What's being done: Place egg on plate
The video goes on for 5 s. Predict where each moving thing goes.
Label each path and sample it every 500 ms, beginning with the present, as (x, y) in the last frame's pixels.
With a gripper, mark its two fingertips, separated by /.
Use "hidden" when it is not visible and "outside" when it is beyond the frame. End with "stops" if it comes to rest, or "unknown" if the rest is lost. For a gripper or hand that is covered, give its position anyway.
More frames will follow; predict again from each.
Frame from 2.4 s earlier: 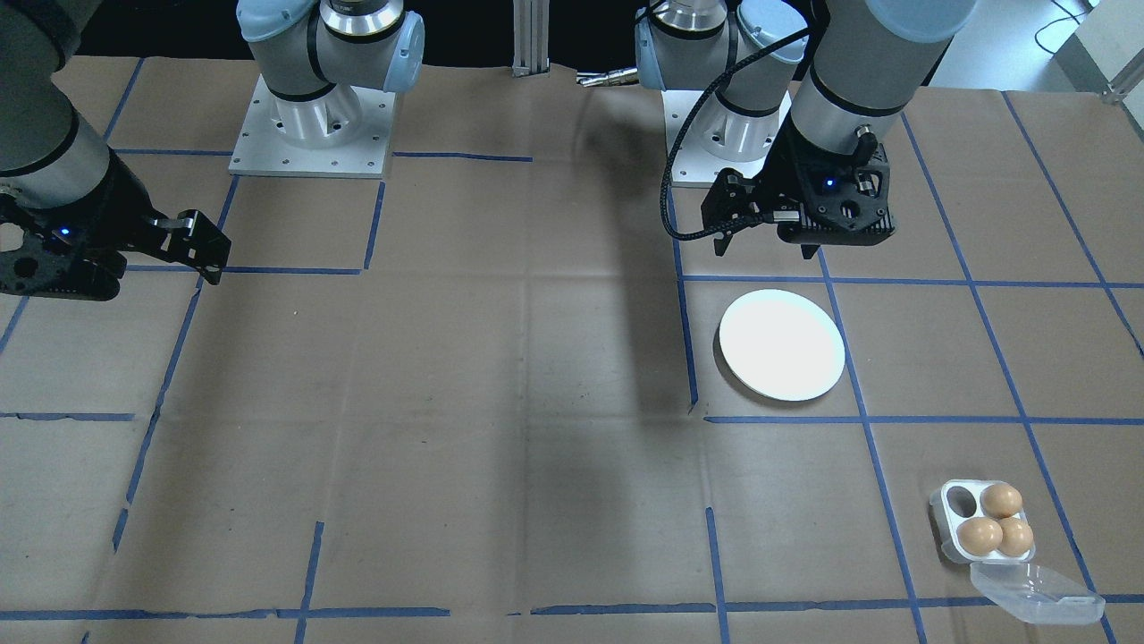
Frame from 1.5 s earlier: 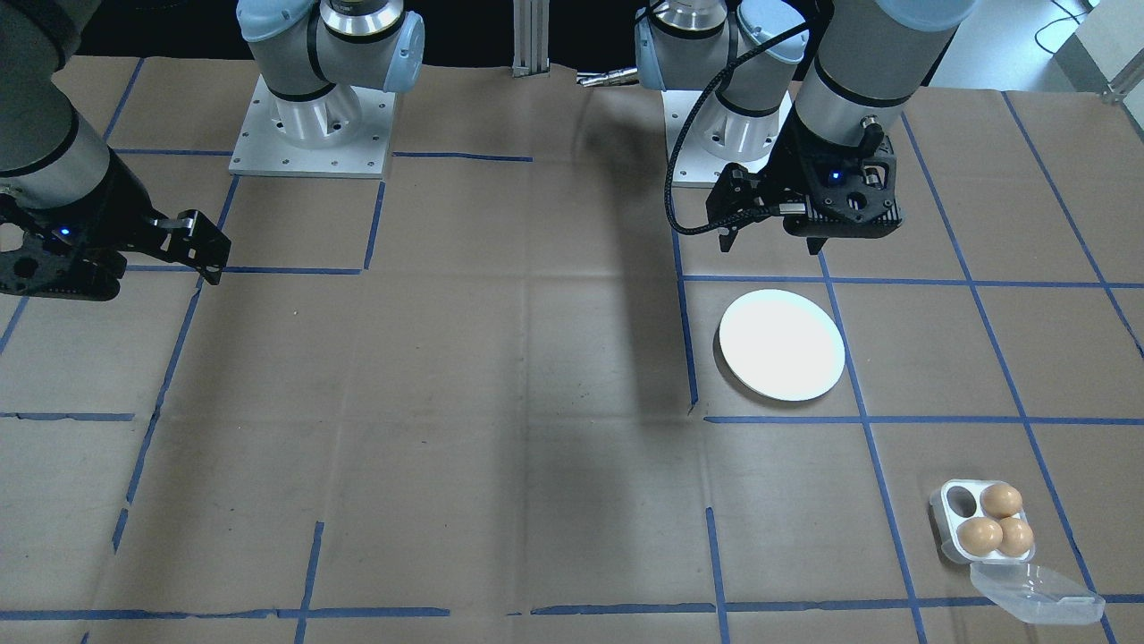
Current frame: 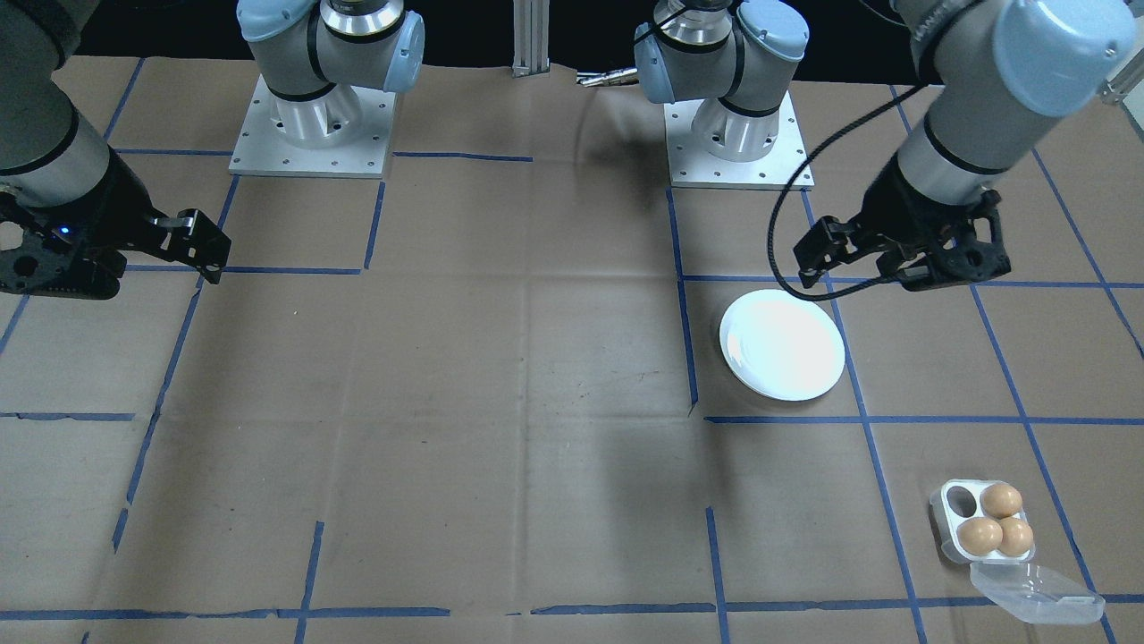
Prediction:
brown egg: (1001, 499) (1001, 499) (1001, 499) (1001, 499) (1001, 499) (1001, 499) (1001, 499) (1001, 499) (1003, 500) (999, 496) (966, 467)
robot's left gripper: (880, 271)/(808, 281) (955, 309)/(896, 329) (1001, 395)/(942, 407) (1033, 442)/(969, 445) (1047, 470)/(983, 471) (1052, 486)/(987, 487) (1042, 498)/(980, 498) (1026, 498)/(979, 497) (1010, 499)/(990, 499) (1003, 498)/(1003, 498) (1004, 478)/(1004, 478)

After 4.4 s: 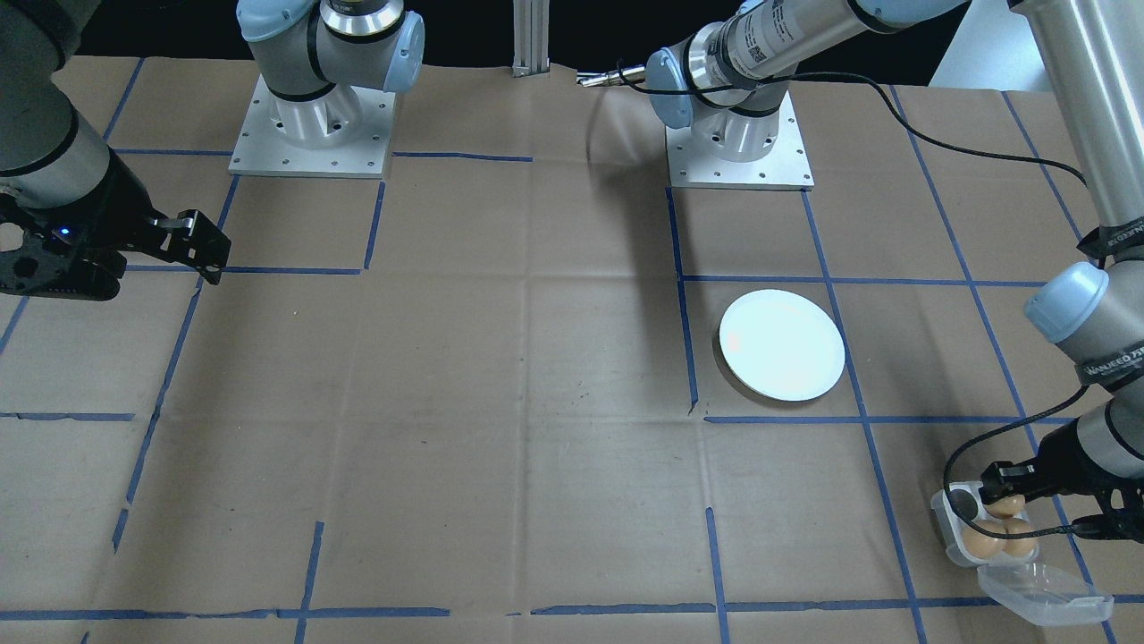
brown egg: (1005, 501) (972, 472) (939, 444) (894, 417) (848, 390) (803, 363) (805, 375) stops
robot's left gripper: (1003, 498)/(1000, 498) (1006, 483)/(1006, 483) (945, 445)/(945, 445) (834, 378)/(834, 378) (823, 332)/(773, 334) (852, 344)/(793, 347) (965, 417)/(895, 407) (1031, 488)/(962, 448) (1047, 527)/(991, 468) (1065, 560)/(1010, 496) (1052, 564)/(1004, 499)

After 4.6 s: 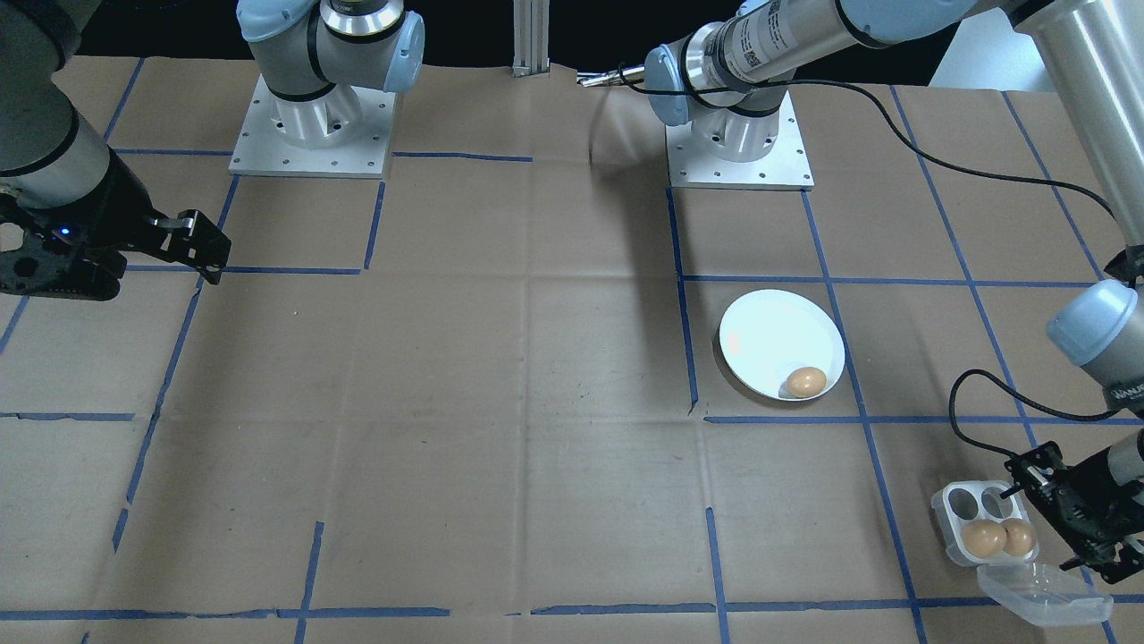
brown egg: (1017, 537) (1017, 537) (1017, 537) (1017, 536) (1020, 533) (1022, 529) (1017, 519) (952, 461) (886, 401) (803, 338) (774, 335)
robot's left gripper: (1064, 561)/(1010, 497) (1051, 564)/(1003, 498) (1039, 562)/(996, 499) (1035, 561)/(994, 501) (1018, 551)/(996, 518) (1008, 533)/(1008, 533) (1025, 527)/(1025, 527) (995, 495)/(995, 495) (893, 407)/(893, 407) (807, 338)/(795, 331) (806, 334)/(759, 310)

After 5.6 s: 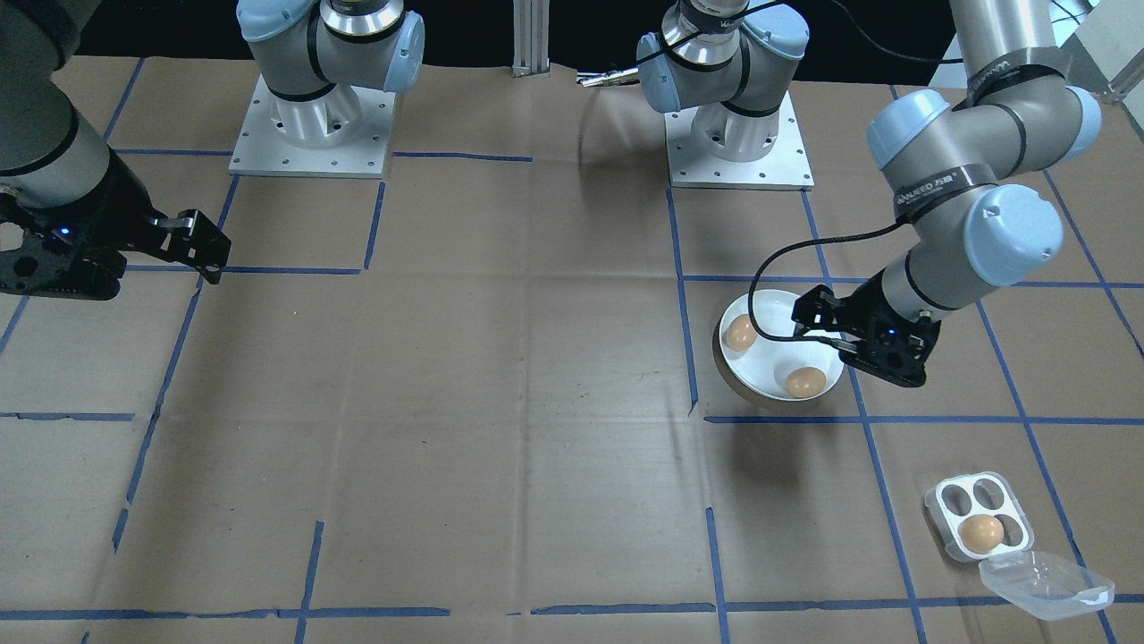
brown egg: (981, 533) (981, 533) (981, 533) (981, 533) (981, 533) (981, 533) (986, 535) (993, 537) (947, 484) (897, 427) (849, 378)
robot's left gripper: (859, 360)/(800, 335) (954, 431)/(888, 419) (995, 459)/(944, 485) (1026, 504)/(974, 533) (1014, 522)/(962, 545) (998, 528)/(957, 542) (987, 535)/(971, 540) (986, 539)/(981, 541) (1001, 523)/(997, 525) (928, 442)/(924, 444) (819, 358)/(815, 359)

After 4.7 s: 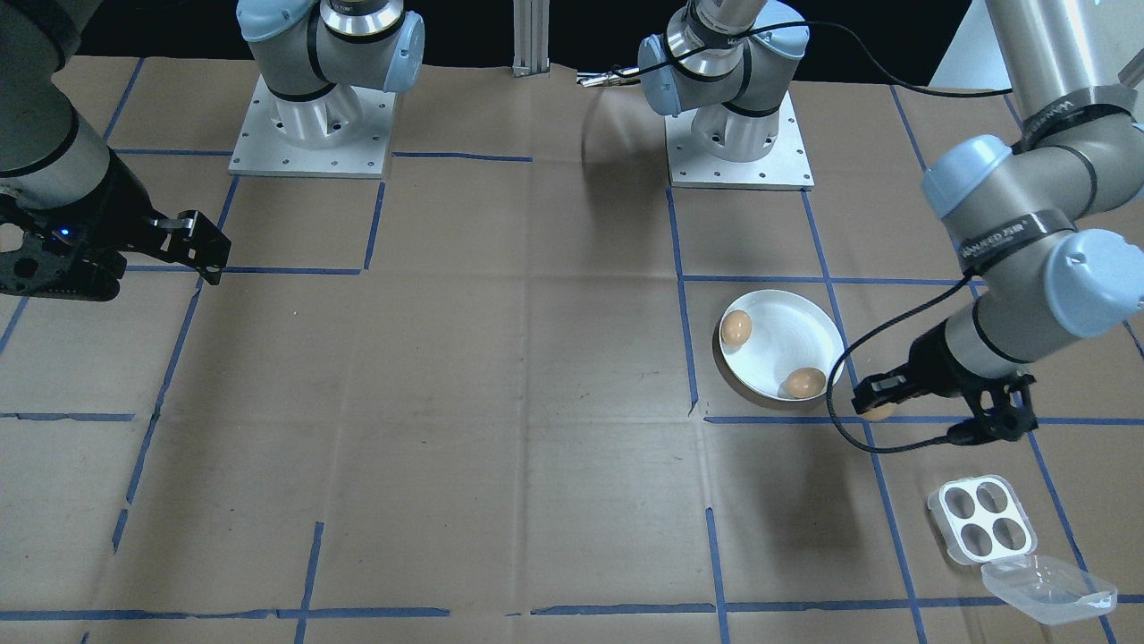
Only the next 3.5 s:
brown egg: (876, 404) (831, 360) (786, 316) (779, 330) (775, 348) stops
robot's left gripper: (877, 406)/(873, 407) (795, 328)/(789, 330) (813, 305)/(761, 317) (831, 313)/(775, 321) (876, 348)/(809, 347) (853, 359)/(775, 358) (789, 337)/(707, 336) (785, 328)/(702, 326)

